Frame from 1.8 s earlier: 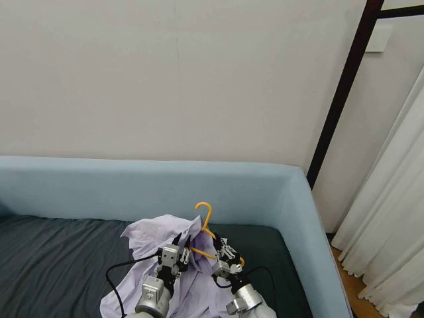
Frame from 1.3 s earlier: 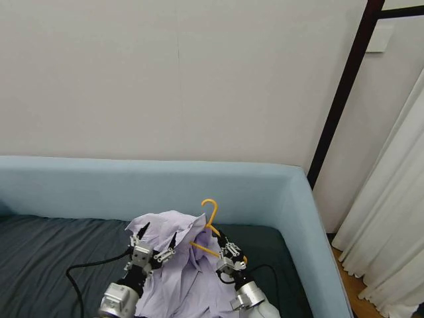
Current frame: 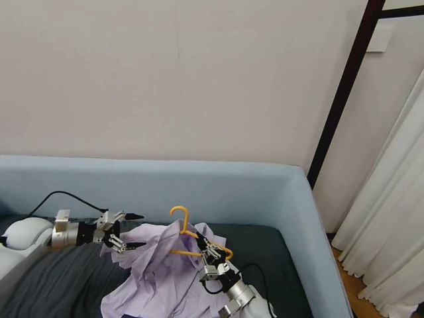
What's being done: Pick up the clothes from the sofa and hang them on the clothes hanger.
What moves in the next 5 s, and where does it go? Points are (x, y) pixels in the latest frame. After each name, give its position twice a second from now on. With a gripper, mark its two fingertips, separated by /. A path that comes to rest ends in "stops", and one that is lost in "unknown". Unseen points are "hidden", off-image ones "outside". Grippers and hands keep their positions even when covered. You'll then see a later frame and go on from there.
orange clothes hanger: (184, 240) (184, 242) (183, 242) (180, 241) (175, 235) (167, 228) (162, 224) (161, 223) stops
robot's left gripper: (143, 219)/(145, 243) (159, 222)/(158, 244) (159, 234)/(158, 244) (161, 240)/(160, 241) (160, 239)/(160, 240) (150, 234)/(150, 234) (146, 228)/(146, 229) stops
robot's right gripper: (199, 235)/(198, 236) (199, 238)/(198, 238) (199, 236)/(198, 237) (197, 236)/(196, 237) (199, 233)/(198, 234) (189, 246)/(177, 260) (199, 253)/(179, 264) (200, 254)/(180, 261) (214, 249)/(195, 254) (215, 252)/(196, 257) (201, 256)/(183, 263)

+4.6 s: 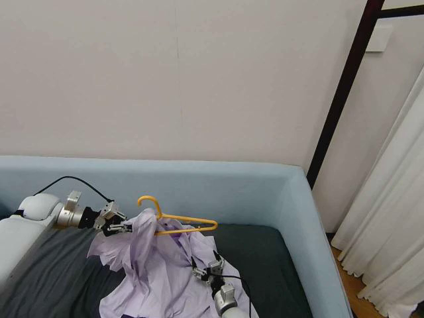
lavender shirt: (168, 269) (168, 269) (168, 269) (168, 268) (170, 267) (173, 262) (172, 259) (173, 259) (177, 256) (182, 253) (186, 250)
orange clothes hanger: (158, 221) (158, 221) (158, 222) (157, 221) (160, 219) (165, 215) (163, 213) (162, 213) (168, 209) (176, 205) (185, 198)
robot's left gripper: (142, 228)/(142, 228) (143, 228)/(143, 228) (142, 228)/(142, 229) (141, 229)/(141, 229) (143, 227)/(143, 228) (148, 219)/(148, 220) (146, 217)/(146, 217) (145, 216)/(144, 216) (144, 213)/(144, 213) (163, 214)/(163, 215) (171, 206)/(171, 207)
robot's right gripper: (214, 252)/(195, 257) (204, 253)/(185, 258) (201, 252)/(190, 255) (193, 251)/(192, 252) (196, 231)/(196, 231) (214, 216)/(214, 216) (218, 208)/(218, 209) (231, 206)/(231, 206) (229, 202)/(229, 202) (210, 187)/(210, 187) (195, 198)/(195, 198)

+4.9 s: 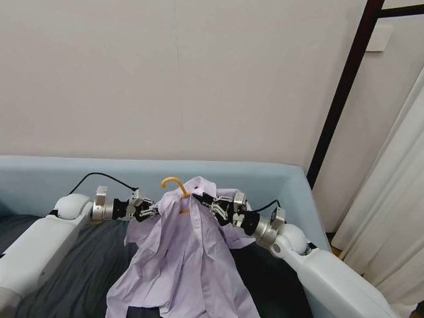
lavender shirt: (185, 252) (189, 242) (193, 232) (197, 225) (199, 233) (201, 241) (203, 246) (203, 248) (204, 242) (207, 233) (221, 221)
orange clothes hanger: (185, 200) (184, 188) (183, 176) (183, 170) (191, 183) (199, 196) (204, 204) (207, 205) (208, 196) (214, 181) (229, 165)
robot's left gripper: (170, 208)/(170, 209) (176, 197)/(176, 198) (169, 184)/(169, 185) (163, 183)/(163, 184) (165, 200)/(165, 201) (177, 200)/(177, 201) (186, 206)/(186, 207) (188, 205)/(188, 206) (188, 197)/(187, 203) (166, 162)/(165, 181) (134, 138)/(148, 152)
robot's right gripper: (196, 195)/(196, 195) (189, 204)/(188, 207) (190, 200)/(181, 214) (233, 166)/(216, 184) (237, 186)/(228, 211) (238, 189)/(231, 212) (231, 206)/(229, 218) (235, 214)/(235, 216) (234, 203)/(234, 205) (243, 191)/(242, 192) (249, 169)/(249, 171)

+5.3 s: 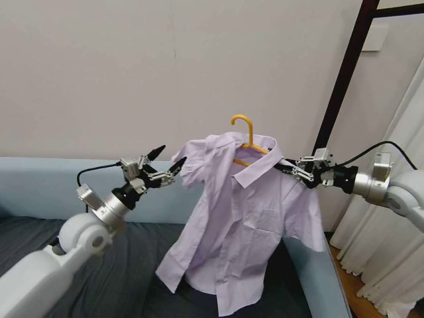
lavender shirt: (237, 213) (246, 211) (240, 214) (237, 213) (232, 209) (229, 210) (229, 210) (229, 209) (229, 207) (236, 205) (251, 198)
orange clothes hanger: (248, 152) (243, 155) (234, 160) (232, 159) (229, 157) (227, 153) (228, 149) (230, 146) (232, 144) (240, 140) (254, 132)
robot's left gripper: (165, 148)/(184, 158) (179, 164)/(202, 171) (187, 160)/(203, 165) (200, 155)/(202, 156) (185, 121)/(185, 121) (199, 151)/(199, 151) (213, 158)/(213, 158) (198, 167)/(198, 167) (202, 175)/(202, 175) (188, 182)/(197, 187) (172, 185)/(196, 197)
robot's right gripper: (276, 163)/(276, 165) (271, 166)/(270, 168) (261, 171)/(261, 173) (261, 168)/(260, 170) (263, 169)/(262, 171) (260, 166)/(259, 168) (261, 165)/(260, 166) (262, 158)/(261, 159) (263, 159)/(262, 160) (268, 158)/(267, 159) (289, 149)/(288, 150)

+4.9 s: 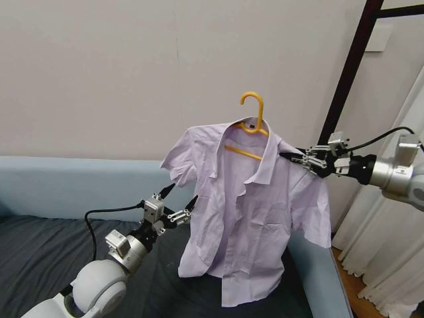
lavender shirt: (246, 202) (271, 184) (300, 172) (338, 163) (363, 153) (356, 139) (350, 134) (347, 128) (347, 126) (348, 130) (348, 133)
orange clothes hanger: (249, 136) (274, 112) (310, 96) (367, 89) (407, 78) (390, 51) (386, 42) (386, 38) (386, 39) (386, 48) (385, 52)
robot's left gripper: (174, 186)/(195, 197) (174, 205)/(199, 217) (168, 209)/(193, 218) (165, 205)/(191, 212) (167, 206)/(192, 213) (160, 203)/(185, 209) (158, 202)/(183, 208) stops
robot's right gripper: (284, 152)/(283, 153) (308, 111)/(307, 113) (349, 108)/(347, 109) (392, 108)/(389, 108) outside (404, 66)/(400, 67) (393, 61)/(389, 61) (391, 52)/(387, 52) (391, 56)/(388, 56) (388, 68)/(385, 68) (385, 66)/(378, 66)

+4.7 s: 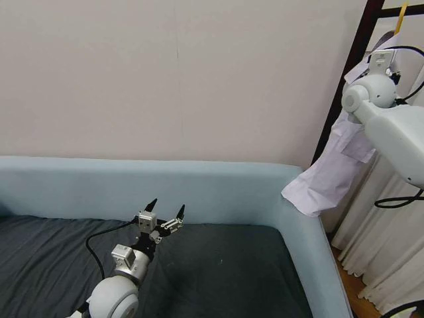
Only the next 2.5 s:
robot's left gripper: (157, 201)/(182, 206) (158, 202)/(184, 207) (161, 204)/(186, 208) (149, 205)/(175, 202) (113, 217)/(142, 208) (115, 246)/(145, 238)
robot's right gripper: (385, 72)/(383, 72) (398, 51)/(381, 51) (363, 54)/(331, 50) (315, 132)/(289, 135) (328, 196)/(298, 198) (320, 240)/(288, 241)

